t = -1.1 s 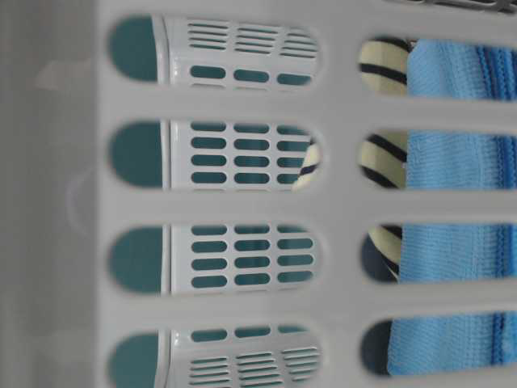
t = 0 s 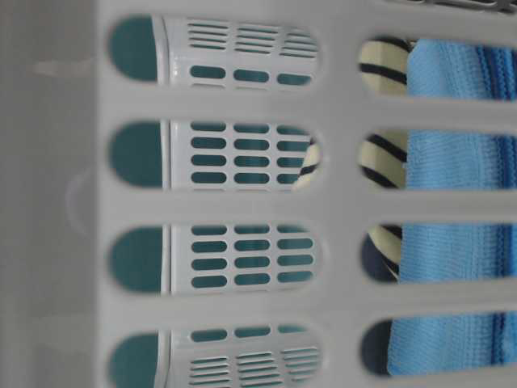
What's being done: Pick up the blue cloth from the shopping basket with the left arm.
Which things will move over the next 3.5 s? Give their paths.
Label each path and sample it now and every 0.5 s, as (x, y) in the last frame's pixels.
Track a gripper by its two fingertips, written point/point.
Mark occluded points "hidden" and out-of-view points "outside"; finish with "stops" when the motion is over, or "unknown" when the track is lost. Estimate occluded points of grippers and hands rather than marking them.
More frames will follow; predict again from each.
blue cloth: (459, 209) (459, 209) (462, 208) (464, 208) (404, 208) (192, 198) hidden hidden
gripper: outside (229, 230)/(212, 217) (351, 210)/(339, 219) (513, 181)/(508, 218) (440, 174)/(433, 200) (223, 167)/(217, 190) outside outside

